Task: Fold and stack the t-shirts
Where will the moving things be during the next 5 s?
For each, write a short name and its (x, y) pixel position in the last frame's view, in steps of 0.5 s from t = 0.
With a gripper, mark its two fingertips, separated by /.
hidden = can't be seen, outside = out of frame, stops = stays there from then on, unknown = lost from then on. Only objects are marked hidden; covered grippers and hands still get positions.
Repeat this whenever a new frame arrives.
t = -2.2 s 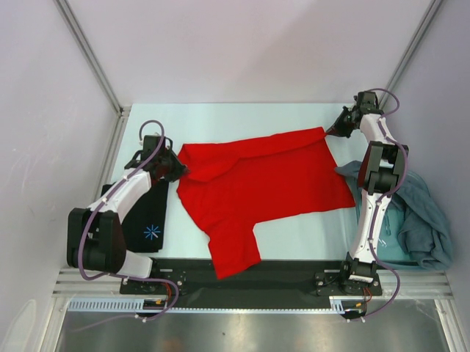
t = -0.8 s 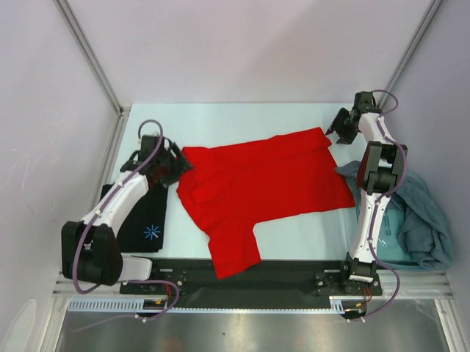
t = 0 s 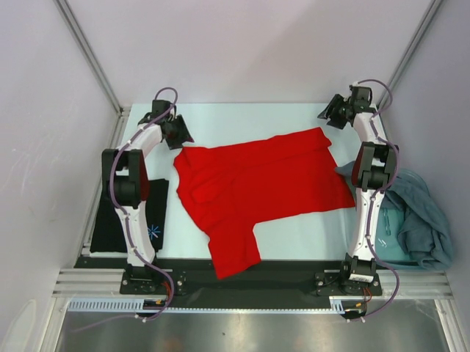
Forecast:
red t-shirt: (256, 188) (256, 188) (256, 188) (255, 188) (253, 184) (253, 181) stops
robot's left gripper: (183, 146)/(193, 141) (184, 149)/(193, 144) (186, 150)/(190, 148) (178, 153)/(178, 153) (175, 150)/(175, 150) (174, 141)/(174, 141) (156, 143)/(166, 136) (184, 177)/(196, 172) (191, 187)/(199, 183) (194, 158)/(194, 158) (193, 146)/(193, 146)
robot's right gripper: (319, 117)/(327, 123) (313, 126)/(322, 130) (315, 128)/(320, 131) (320, 130)/(320, 130) (320, 128)/(320, 128) (320, 122)/(320, 122) (327, 118)/(338, 125) (277, 126)/(288, 132) (237, 171)/(246, 175) (230, 173)/(231, 175) (216, 165)/(219, 168)

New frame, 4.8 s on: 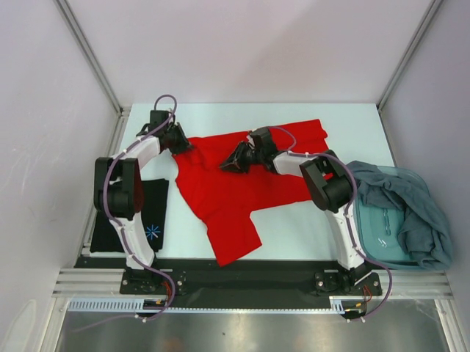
robot's left gripper: (193, 148)/(193, 148) (194, 145)/(194, 145) (195, 145)/(195, 145) (194, 168)/(194, 168) (202, 192)/(202, 192) (203, 194)/(203, 194) (174, 164)/(187, 156) (181, 146)/(192, 140) (179, 145)/(179, 145) (164, 151)/(177, 143) (193, 211)/(204, 208)
robot's right gripper: (220, 167)/(222, 169) (214, 167)/(216, 169) (213, 168)/(213, 168) (231, 167)/(231, 167) (238, 174)/(238, 174) (243, 178)/(243, 178) (259, 159)/(264, 162) (276, 129)/(281, 134) (291, 124)/(293, 127) (305, 120)/(313, 128) (284, 170)/(301, 174)

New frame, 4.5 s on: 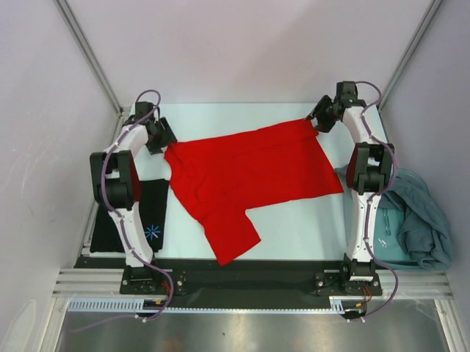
robot's left gripper: (164, 151)/(177, 143) (193, 211)/(204, 208) (194, 240)/(207, 235) (203, 225)/(216, 221) (205, 233)/(215, 228) (206, 231)/(215, 226) (207, 230)/(213, 227) (210, 228)/(210, 228) (212, 220)/(212, 220) (211, 216)/(211, 216) (209, 199)/(209, 199)
robot's right gripper: (305, 121)/(313, 128) (284, 170)/(301, 174) (280, 191)/(297, 195) (283, 187)/(298, 192) (292, 189)/(306, 195) (293, 187)/(307, 193) (305, 185)/(317, 193) (323, 191)/(328, 195) (334, 189)/(341, 194) (338, 191)/(338, 191) (335, 170)/(335, 170)

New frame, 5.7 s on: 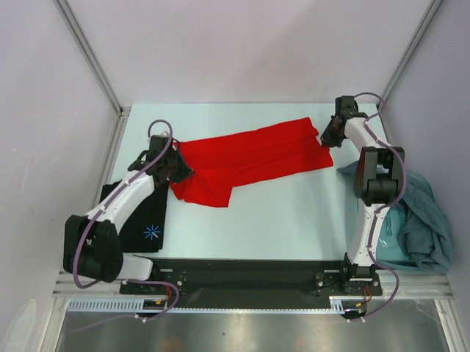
robot's left gripper: (193, 173)/(193, 173) (190, 169)/(190, 169) (190, 164)/(190, 164) (189, 160)/(190, 159) (175, 183)/(188, 175) (180, 197)/(193, 188) (182, 195)/(192, 189) (185, 192)/(186, 191) (178, 186)/(192, 178) (183, 197)/(194, 191) (183, 195)/(191, 191)
robot's right gripper: (324, 146)/(324, 146) (320, 139)/(320, 139) (318, 139)/(318, 139) (316, 134)/(319, 135) (322, 145)/(336, 154) (320, 151)/(332, 159) (322, 155)/(329, 161) (332, 159)/(332, 159) (325, 149)/(340, 157) (248, 180)/(256, 184) (229, 189)/(236, 193)

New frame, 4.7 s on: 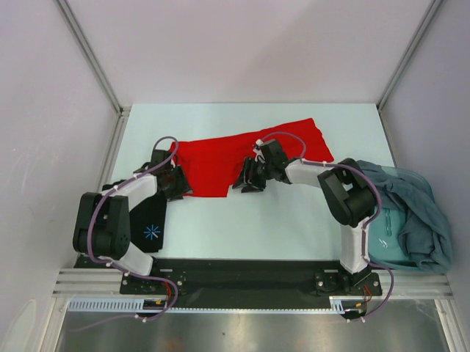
robot's left gripper: (183, 197)/(192, 192) (184, 193)/(193, 188) (186, 196)/(195, 190) (187, 197)/(193, 194) (189, 195)/(191, 193) (190, 182)/(190, 182) (191, 159)/(191, 159) (193, 149)/(193, 149) (193, 145)/(193, 145) (194, 143)/(194, 143) (193, 151)/(193, 151)
robot's right gripper: (234, 187)/(242, 190) (225, 187)/(233, 191) (222, 190)/(229, 193) (222, 191)/(227, 194) (224, 193)/(226, 194) (225, 189)/(225, 189) (226, 156)/(226, 156) (229, 149)/(229, 149) (228, 142)/(228, 142) (228, 136)/(228, 136) (229, 148)/(229, 148)

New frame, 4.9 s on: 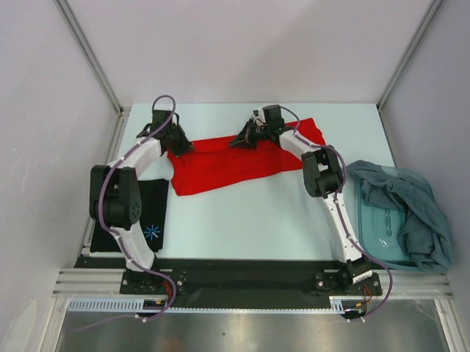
robot's left gripper: (194, 149)/(194, 149) (193, 165)/(193, 165) (196, 174)/(196, 174) (187, 180)/(197, 173) (188, 170)/(198, 163) (192, 167)/(201, 160) (194, 162)/(200, 157) (193, 158)/(193, 158) (186, 160)/(190, 157) (192, 145)/(195, 143) (194, 164)/(196, 162)
robot's right gripper: (229, 146)/(229, 146) (229, 157)/(229, 157) (231, 163)/(231, 163) (233, 165)/(238, 170) (231, 151)/(236, 155) (227, 154)/(232, 159) (228, 150)/(229, 152) (233, 154)/(233, 154) (235, 153)/(235, 153) (244, 147)/(247, 150) (213, 162)/(214, 162)

